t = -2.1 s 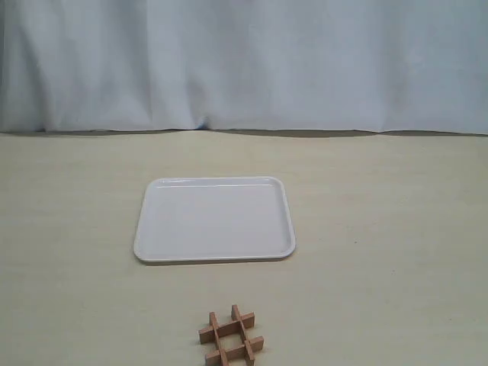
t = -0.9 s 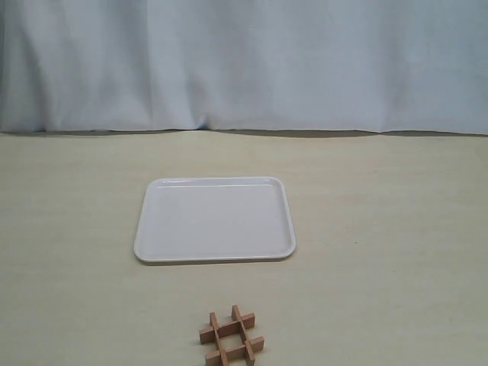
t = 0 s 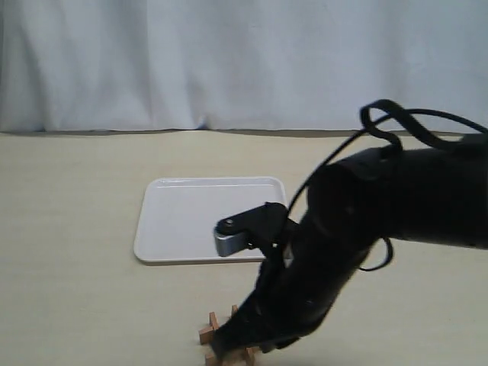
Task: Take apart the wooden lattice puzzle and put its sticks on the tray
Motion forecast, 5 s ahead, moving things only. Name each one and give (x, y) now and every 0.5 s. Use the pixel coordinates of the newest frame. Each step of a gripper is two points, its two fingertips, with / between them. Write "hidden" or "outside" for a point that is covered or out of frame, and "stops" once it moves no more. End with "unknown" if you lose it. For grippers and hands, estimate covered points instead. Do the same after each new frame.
notched wooden stick: (242, 336) hidden hidden hidden hidden hidden (247, 238) (254, 217) hidden hidden hidden
robot's right gripper: (361, 239)/(364, 239) (329, 261)/(358, 261) (334, 261)/(352, 260) (335, 258)/(353, 259) (334, 269)/(351, 270) (344, 239)/(349, 239) (375, 190)/(380, 190) (380, 174)/(384, 174) (365, 167)/(401, 172) (369, 174)/(411, 167) (322, 240)/(364, 226)

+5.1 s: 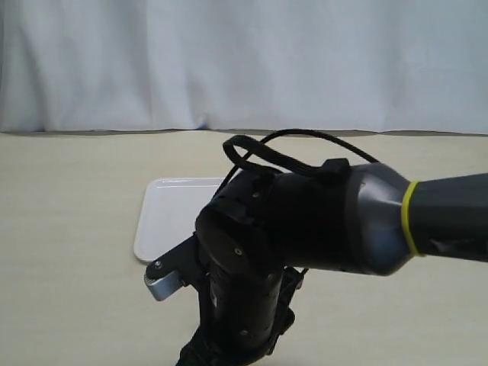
notched wooden stick: hidden (217, 342) hidden (217, 342) (209, 338) (198, 279) (217, 185) (202, 224) stops
notched wooden stick: hidden (222, 328) (222, 328) (222, 328) (210, 330) (210, 330) (210, 330) (210, 330) (210, 330) hidden hidden
robot's right gripper: (312, 251)/(355, 239) (305, 272)/(346, 263) (305, 270)/(335, 265) (314, 265)/(329, 262) (320, 253)/(324, 252) (324, 198)/(329, 197) (354, 145)/(358, 145) (355, 123)/(384, 125) (334, 224)/(363, 215) (277, 258)/(301, 241) (282, 240)/(305, 216)

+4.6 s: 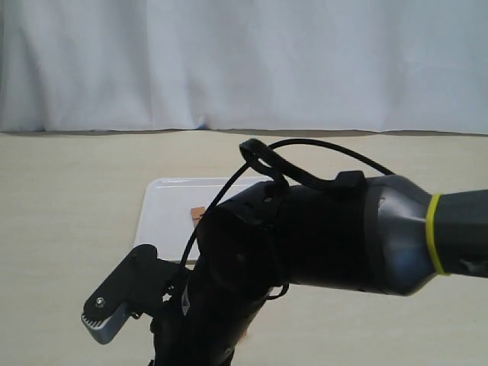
notched wooden stick: hidden hidden (257, 217) hidden hidden hidden hidden hidden (257, 217) (262, 219) (268, 222)
notched wooden stick: (223, 345) (223, 345) hidden (223, 345) (223, 345) (212, 305) (201, 265) (189, 224) (229, 188) (233, 201) (231, 206)
robot's right gripper: (272, 249)/(295, 232) (283, 241)/(306, 214) (303, 261)/(311, 225) (319, 254)/(334, 222) (330, 258)/(338, 224) (326, 265)/(331, 235) (335, 217)/(336, 214) (310, 135)/(312, 133) (376, 133)/(379, 133) (357, 132)/(387, 136) (343, 147)/(379, 141)

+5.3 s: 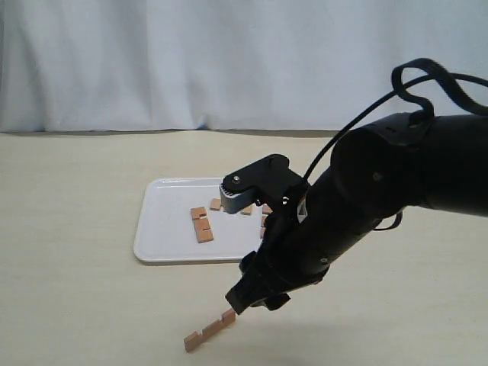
notched wooden stick: (210, 330) (210, 330) (210, 330) (211, 329) (212, 329) (212, 329) (212, 329) (209, 322) (184, 270) (198, 210) (209, 216)
robot's right gripper: (355, 197)/(391, 191) (321, 223)/(348, 204) (316, 242)/(329, 207) (313, 239)/(318, 223) (295, 187)/(296, 184) (341, 234)/(359, 216) (333, 243)/(348, 224) (335, 246)/(343, 232) (327, 219)/(335, 206) (338, 157)/(352, 149) (343, 168)/(361, 162)

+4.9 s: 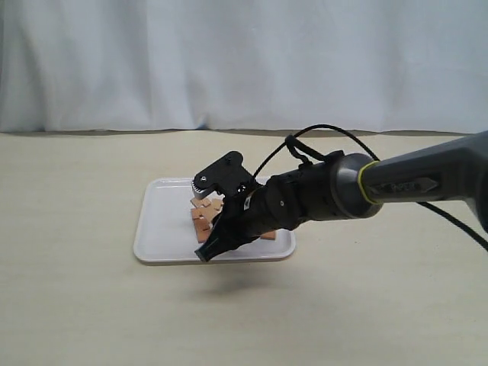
notched wooden stick: (210, 214) (201, 224) stops
robot's right gripper: (345, 168)/(359, 163) (342, 156)/(370, 147) (425, 233)/(428, 233) outside outside outside outside outside outside outside outside

